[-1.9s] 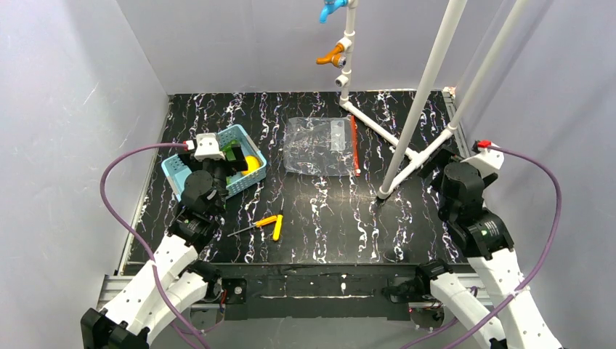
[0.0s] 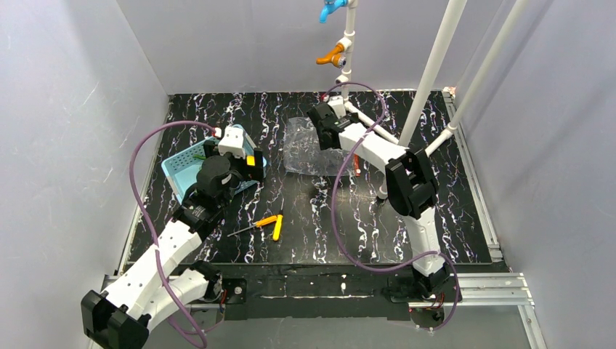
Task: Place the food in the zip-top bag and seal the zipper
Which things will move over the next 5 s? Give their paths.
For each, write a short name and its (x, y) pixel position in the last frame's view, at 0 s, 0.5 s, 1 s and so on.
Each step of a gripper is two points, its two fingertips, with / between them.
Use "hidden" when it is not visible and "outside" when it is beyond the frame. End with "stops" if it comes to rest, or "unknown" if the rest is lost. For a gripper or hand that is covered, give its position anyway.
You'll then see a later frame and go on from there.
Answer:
clear zip-top bag with red zipper: (321, 147) (320, 146) (318, 146) (316, 145) (314, 145) (310, 146) (306, 147) (303, 148) (307, 163) (309, 174) (308, 177)
robot's left gripper: (230, 149)/(260, 156) (231, 150)/(261, 156) (233, 150)/(262, 158) (243, 151)/(271, 160) (252, 156)/(279, 165) (253, 156)/(279, 166) (253, 156)/(280, 166) (254, 157)/(281, 167) (259, 153)/(283, 157) (277, 156)/(293, 148) (304, 166)/(321, 161)
robot's right gripper: (333, 143)/(358, 140) (334, 146)/(358, 147) (336, 154)/(356, 157) (343, 151)/(346, 151) (340, 151)/(348, 151) (341, 147)/(352, 148) (334, 149)/(343, 151) (333, 151)/(334, 151) (331, 150)/(331, 150) (336, 175)/(336, 175) (331, 180)/(331, 180)

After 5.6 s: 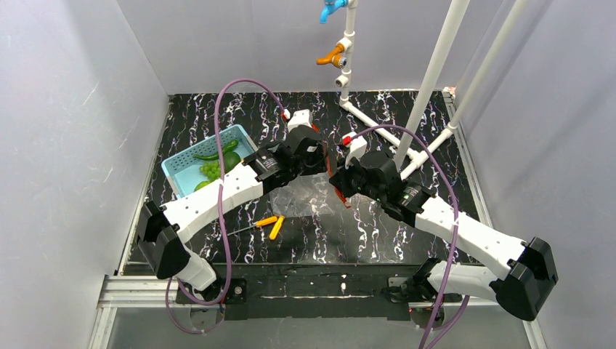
clear zip-top bag with red zipper: (308, 180) (308, 180) (309, 177) (315, 175) (316, 176) (313, 176) (322, 177) (334, 174) (341, 172) (340, 171) (335, 172)
robot's left gripper: (314, 161)/(325, 161) (315, 160)/(321, 160) (320, 160)/(320, 160) (322, 158)/(322, 158) (324, 161)/(324, 161) (325, 163)/(325, 163) (325, 163)/(325, 163) (323, 164)/(323, 164) (319, 167)/(319, 167) (318, 173)/(328, 171) (321, 186)/(328, 185)
robot's right gripper: (331, 179)/(331, 179) (329, 180)/(329, 180) (325, 186)/(332, 182) (328, 168)/(353, 160) (333, 168)/(345, 165) (327, 175)/(338, 172) (327, 172)/(339, 169) (345, 164)/(348, 163) (355, 159)/(355, 159) stops

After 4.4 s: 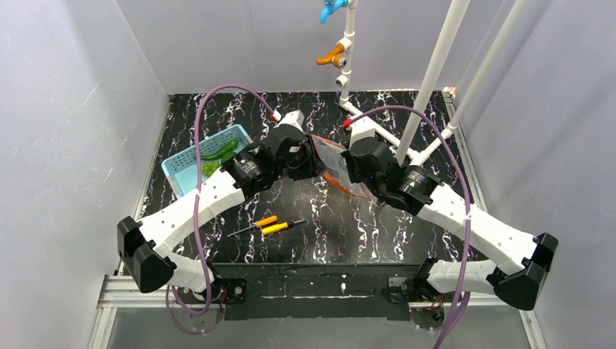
clear zip-top bag with red zipper: (341, 171) (336, 172) (331, 174) (330, 175) (332, 175) (335, 175) (329, 176) stops
robot's left gripper: (317, 168)/(324, 167) (325, 179)/(337, 178) (310, 194)/(311, 193) (299, 188)/(318, 187) (267, 174)/(294, 177) (206, 174)/(234, 167) (187, 188)/(214, 183) (194, 192)/(216, 187) (197, 192)/(214, 188) (192, 170)/(209, 166) (249, 159)/(258, 156)
robot's right gripper: (351, 160)/(351, 160) (348, 161)/(348, 161) (354, 153)/(354, 153) (343, 164)/(343, 164) (339, 167)/(339, 167) (340, 166)/(340, 166) (334, 170)/(334, 170) (332, 169)/(332, 169) (327, 167)/(327, 167) (329, 166)/(329, 166) (321, 164)/(321, 164)

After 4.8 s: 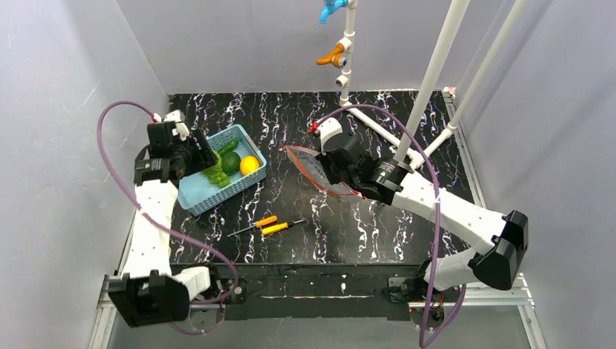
bumpy light green round fruit: hidden hidden (298, 161) (300, 170) (308, 182) (315, 181) (314, 183) (316, 183) (321, 182) stops
robot's left gripper: (199, 165)/(215, 159) (273, 165)/(280, 165) (291, 159)/(300, 156) (288, 172)/(299, 168) (291, 176)/(305, 172) (287, 174)/(307, 168) (264, 161)/(286, 163) (221, 170)/(253, 170) (218, 160)/(243, 151) (230, 163)/(249, 154) (241, 171)/(259, 160)

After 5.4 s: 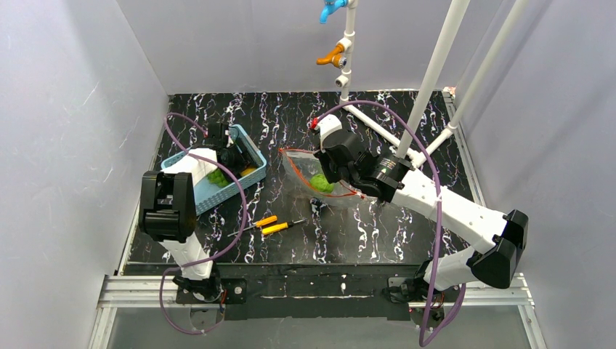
bumpy light green round fruit: (322, 182) (322, 182) (321, 183) (316, 185) (314, 184) (320, 182) (326, 185) (327, 190) (328, 189) stops
yellow lemon: (246, 167) (239, 160) (240, 149) (256, 155) (294, 167) (298, 170) (299, 177) (311, 189) (312, 188) (320, 189) (320, 188)
robot's left gripper: (243, 175)/(256, 167) (234, 163)/(248, 157) (237, 157)/(253, 154) (259, 164)/(268, 161) (295, 175)/(301, 170) (298, 184)/(306, 175) (295, 187)/(307, 173) (287, 186)/(301, 175) (246, 172)/(272, 167) (214, 163)/(242, 156) (204, 169)/(230, 165)

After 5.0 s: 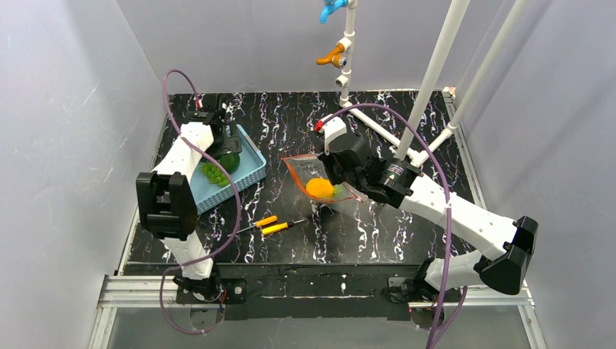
bunch of green grapes: (215, 174) (215, 174) (216, 174) (218, 173) (217, 172) (218, 168) (238, 166) (274, 176) (309, 188) (314, 185) (309, 179)
robot's left gripper: (206, 159)/(233, 155) (207, 174)/(231, 171) (213, 177)/(231, 175) (217, 182)/(229, 181) (220, 177)/(224, 177) (219, 165)/(223, 164) (228, 153)/(233, 152) (255, 173)/(258, 172) (306, 196)/(308, 197) (318, 191)/(320, 190) (315, 185)/(318, 183)

